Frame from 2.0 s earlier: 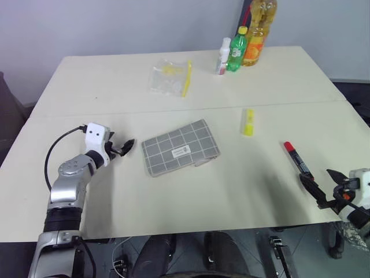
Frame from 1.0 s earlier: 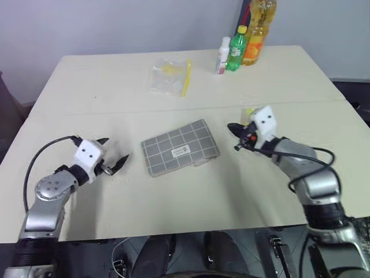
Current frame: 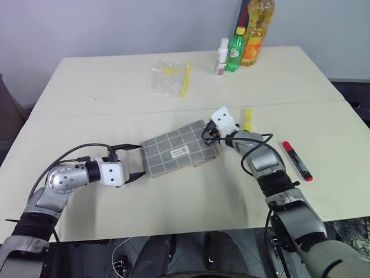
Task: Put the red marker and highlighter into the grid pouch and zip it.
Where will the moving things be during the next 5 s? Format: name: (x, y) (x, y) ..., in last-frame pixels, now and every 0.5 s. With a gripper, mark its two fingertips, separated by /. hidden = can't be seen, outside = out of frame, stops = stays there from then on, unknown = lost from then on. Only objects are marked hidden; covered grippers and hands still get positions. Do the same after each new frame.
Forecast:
gray grid pouch: (180, 148) (171, 151) (166, 153) (177, 129) (183, 123) (188, 122) (194, 120) (195, 114) (193, 109) (185, 107) (186, 110)
yellow highlighter: (248, 122) (248, 122) (248, 122) (248, 122) (248, 122) (248, 122) (248, 122) hidden hidden (248, 122) (250, 111)
left gripper: (142, 146)/(146, 173) (151, 145)/(150, 175) (157, 159)/(156, 163) (164, 138)/(166, 141) (170, 131)/(173, 134) (176, 130)/(179, 132) (182, 128)/(184, 130) (182, 123)/(185, 125) (180, 119)/(183, 121) (170, 119)/(172, 120) (170, 121)/(172, 123)
right gripper: (207, 142)/(210, 133) (198, 146)/(201, 137) (195, 148)/(198, 138) (225, 112)/(240, 104) (216, 115)/(234, 107) (207, 119)/(217, 114) (198, 124)/(201, 122) (198, 129)/(206, 121) (204, 131)/(217, 115) (230, 130)/(247, 123) (248, 121)/(257, 117)

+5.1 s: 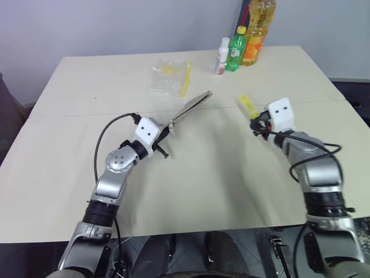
gray grid pouch: (187, 111) (191, 112) (192, 112) (192, 112) (193, 112) (193, 112) (192, 111) (199, 124) (208, 140) (213, 139) (218, 131)
yellow highlighter: (250, 108) (232, 103) (226, 108) (225, 109) (226, 110) (228, 109) (223, 115) (220, 130) (216, 147) (218, 142) (224, 129)
left gripper: (170, 122)/(172, 123) (173, 123)/(176, 126) (174, 123)/(177, 125) (175, 123)/(177, 125) (175, 123)/(177, 125) (175, 123)/(177, 125) (175, 123)/(177, 125) (180, 133)/(182, 135) (187, 145)/(187, 148) (193, 146)/(193, 149) (200, 139)/(202, 142)
right gripper: (251, 119)/(258, 115) (234, 115)/(242, 108) (228, 120)/(237, 113) (228, 121)/(236, 114) (228, 122)/(237, 115) (229, 120)/(238, 114) (225, 127)/(234, 119) (223, 139)/(229, 130) (219, 154)/(222, 143) (242, 158)/(253, 146) (279, 161)/(300, 151)

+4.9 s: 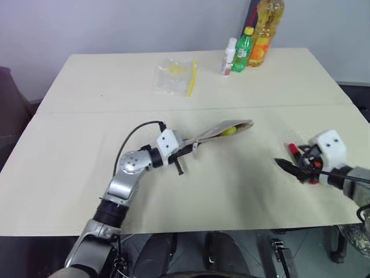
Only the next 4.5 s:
gray grid pouch: (217, 133) (221, 127) (218, 126) (217, 127) (219, 132) (221, 138) (220, 132) (222, 118) (223, 115) (217, 122)
yellow highlighter: (223, 131) (227, 125) (224, 123) (224, 124) (228, 129) (230, 136) (229, 129) (236, 110) (238, 106) (236, 113)
red and black marker: (304, 164) (300, 159) (279, 140) (248, 137) (241, 138) (227, 143) (219, 136) (226, 115) (231, 107) hidden
left gripper: (198, 141)/(200, 144) (204, 135)/(206, 138) (201, 134)/(203, 137) (200, 134)/(203, 137) (202, 138)/(204, 141) (205, 145)/(206, 147) (204, 139)/(205, 142) (206, 125)/(208, 128) (207, 122)/(209, 125) (202, 126)/(204, 129)
right gripper: (275, 159)/(298, 147) (289, 164)/(305, 159) (275, 146)/(282, 140) (248, 142)/(253, 134) (242, 142)/(245, 135) (230, 146)/(233, 132) (225, 151)/(234, 127) (219, 145)/(229, 130) (224, 126)/(229, 121) (254, 112)/(258, 109)

